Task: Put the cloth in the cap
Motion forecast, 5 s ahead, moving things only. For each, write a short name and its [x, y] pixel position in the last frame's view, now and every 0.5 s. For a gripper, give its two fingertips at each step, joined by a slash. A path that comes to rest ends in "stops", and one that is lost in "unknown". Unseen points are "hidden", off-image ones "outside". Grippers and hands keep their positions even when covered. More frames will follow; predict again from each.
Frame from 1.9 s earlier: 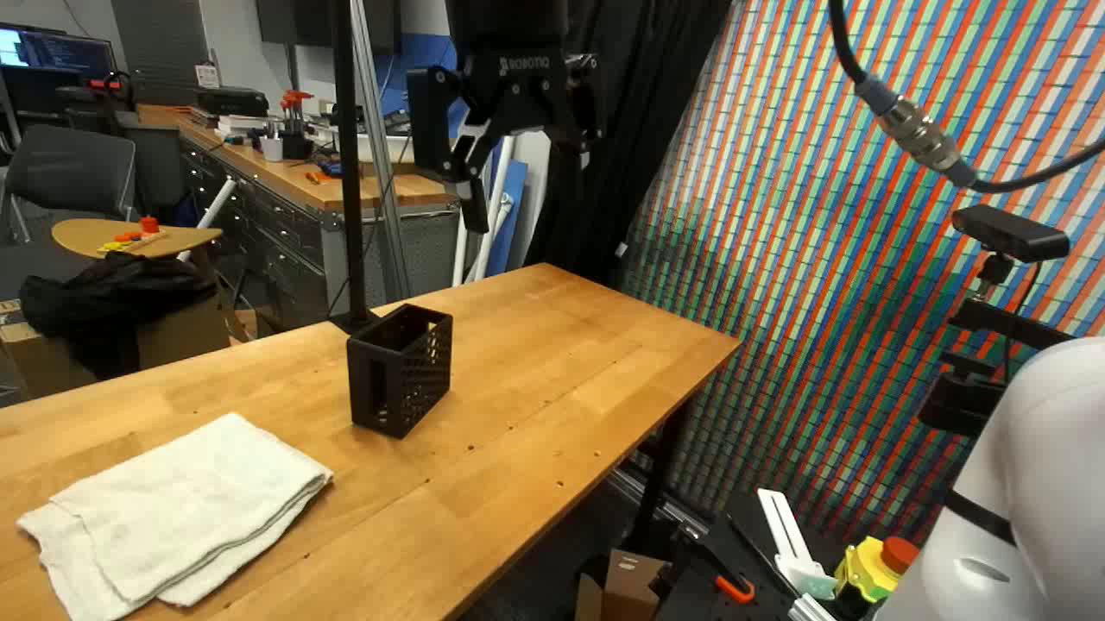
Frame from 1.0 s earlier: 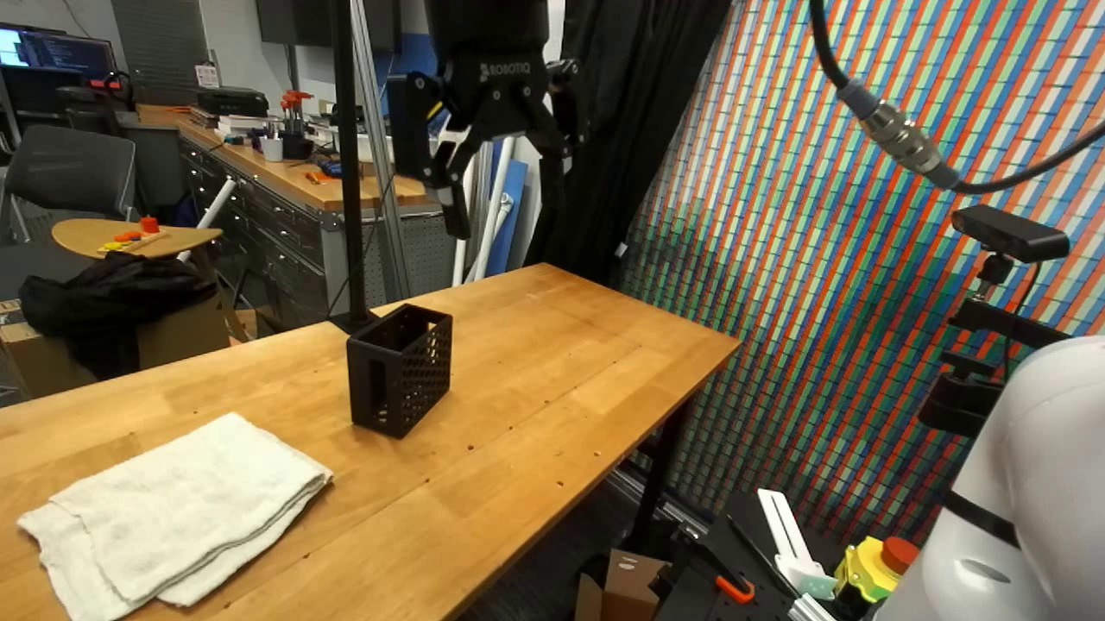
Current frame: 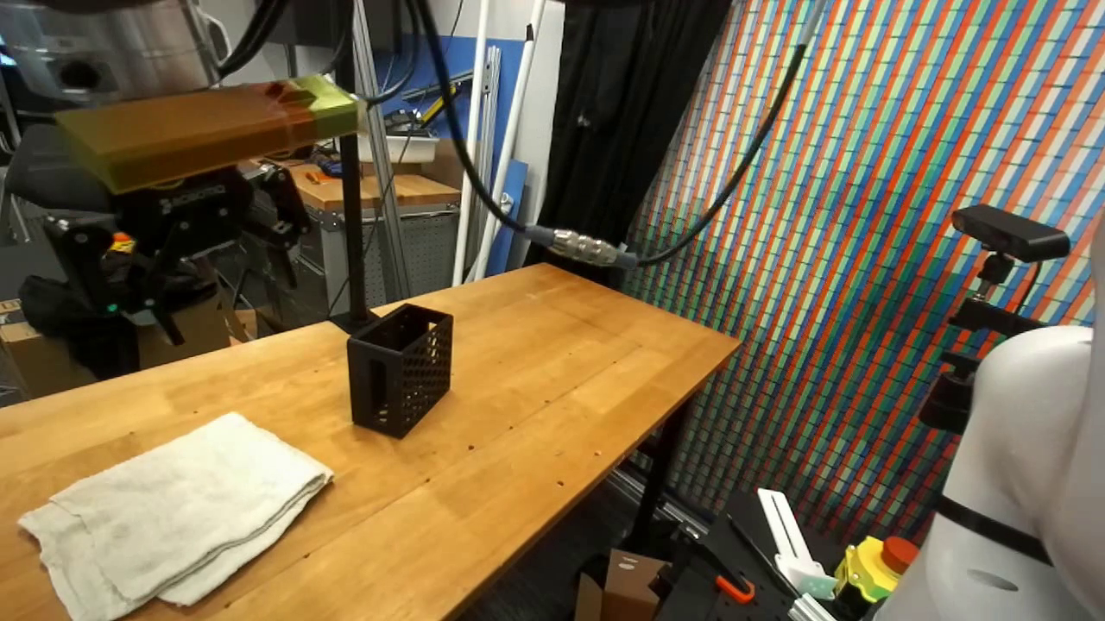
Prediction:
white cloth: [173, 512] [173, 512] [173, 512] [173, 512] [171, 515] [156, 516] [137, 514] [171, 457] [214, 392] [298, 310] [380, 232]
gripper: [288, 282]/[185, 332] [193, 341]/[80, 400] [178, 397]/[76, 458] [203, 455]/[110, 518] [199, 484]/[111, 540] [149, 492]/[110, 513] [103, 476]/[92, 481] [105, 413]/[94, 418] [184, 324]/[174, 328] [282, 248]/[275, 251] [364, 171]/[359, 174]

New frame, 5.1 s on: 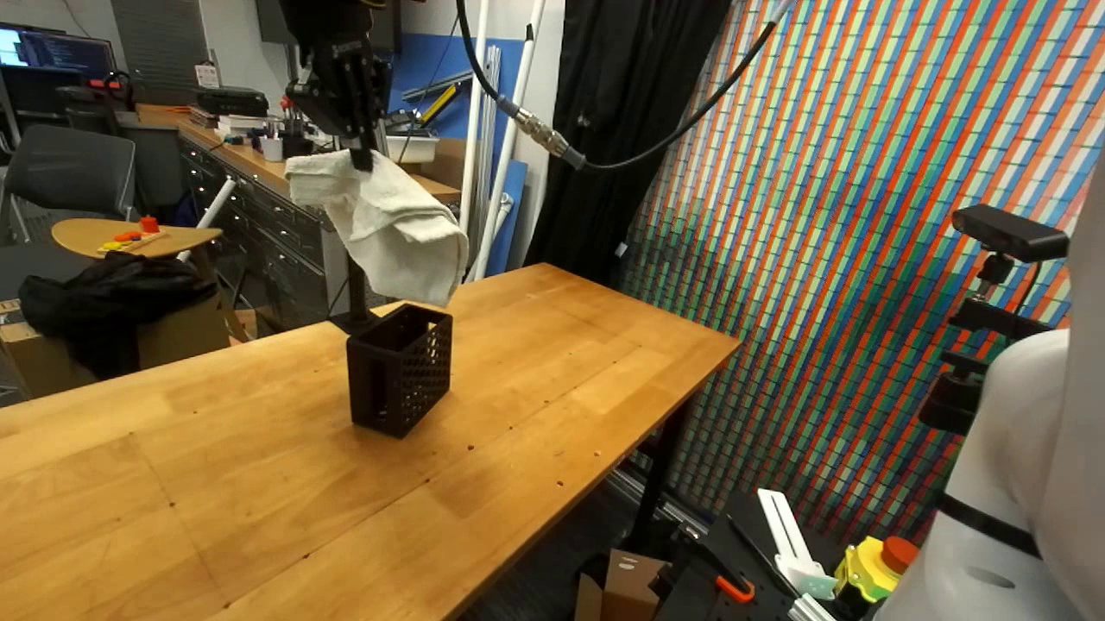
white cloth: [389, 223] [400, 238] [410, 279] [416, 308] [422, 320] stops
gripper: [373, 164]/[369, 167] [387, 181]/[384, 184] [405, 236]/[402, 238] [410, 277]/[408, 280] [422, 299]/[419, 302] [427, 302]/[424, 304] [418, 306]/[415, 308] [421, 312]/[419, 314] [419, 320]/[417, 322] [418, 324]/[416, 326] [417, 332]/[414, 334]

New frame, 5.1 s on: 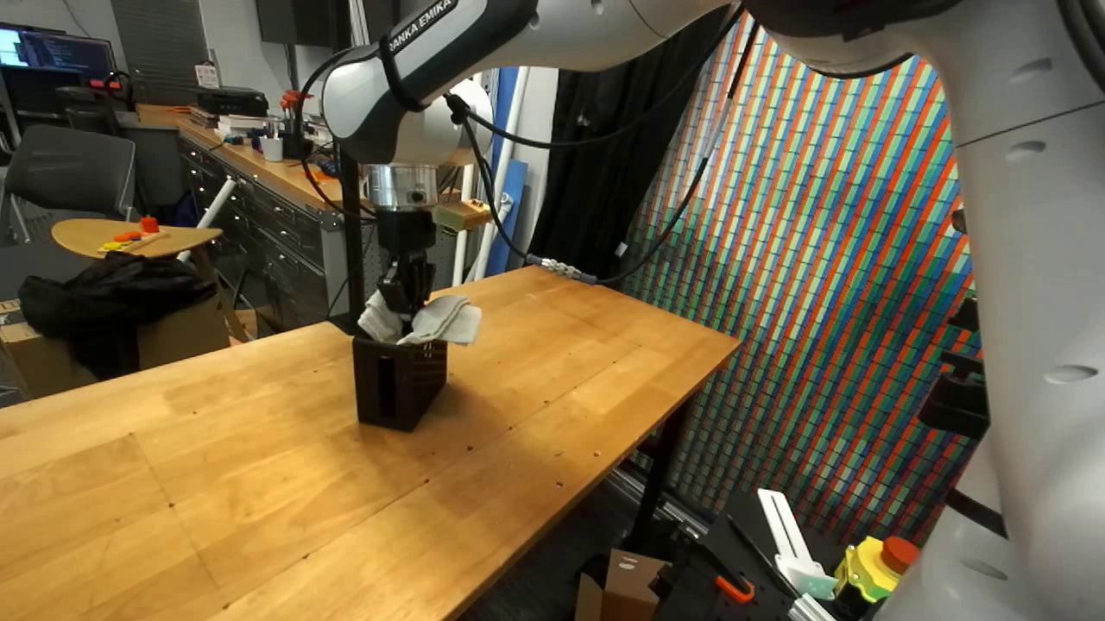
gripper: [417, 333]/[414, 335] [415, 343]/[413, 344] [419, 337]/[406, 346] [416, 337]/[401, 347] [410, 337]/[404, 342] [409, 328]/[397, 337] [407, 309]/[396, 317] [420, 277]/[412, 285] [455, 274]/[454, 275] [486, 297]/[485, 299] [479, 308]/[478, 310]

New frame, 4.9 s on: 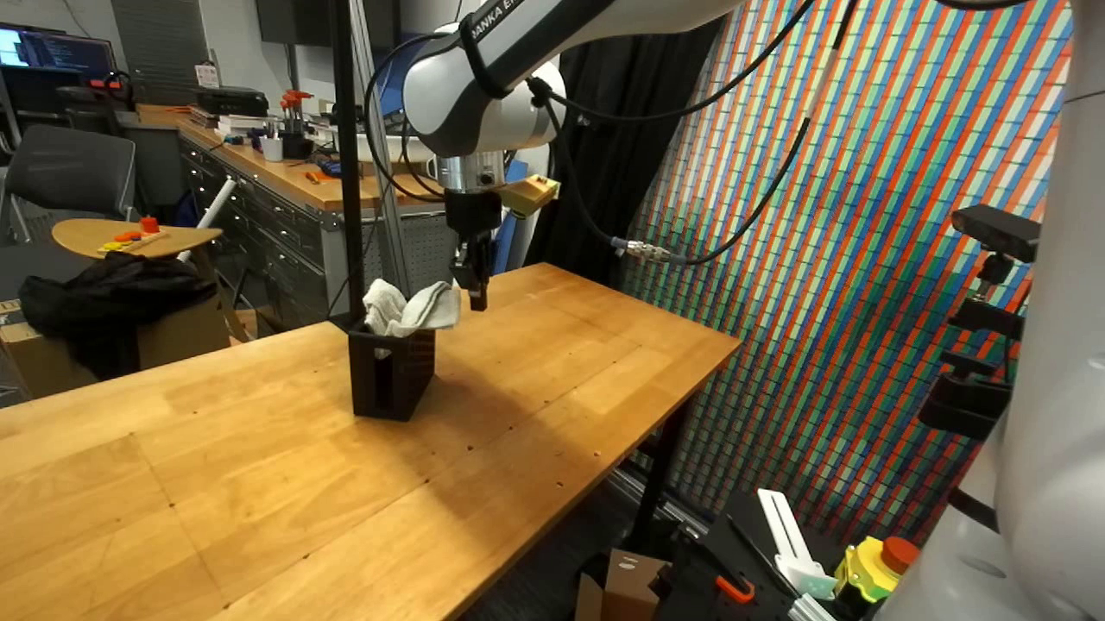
white cloth: [406, 321] [404, 319] [400, 317] [398, 316] [397, 318] [396, 324] [392, 339] [386, 360] stops
gripper: [482, 308]/[481, 310] [461, 299]/[460, 300] [430, 280]/[429, 281] [405, 283]/[403, 285] [397, 290]/[395, 291] [403, 311]/[401, 312] [405, 333]/[404, 334] [402, 375]/[401, 376] [403, 384]/[402, 385] [402, 337]/[400, 339] [407, 279]/[404, 282]

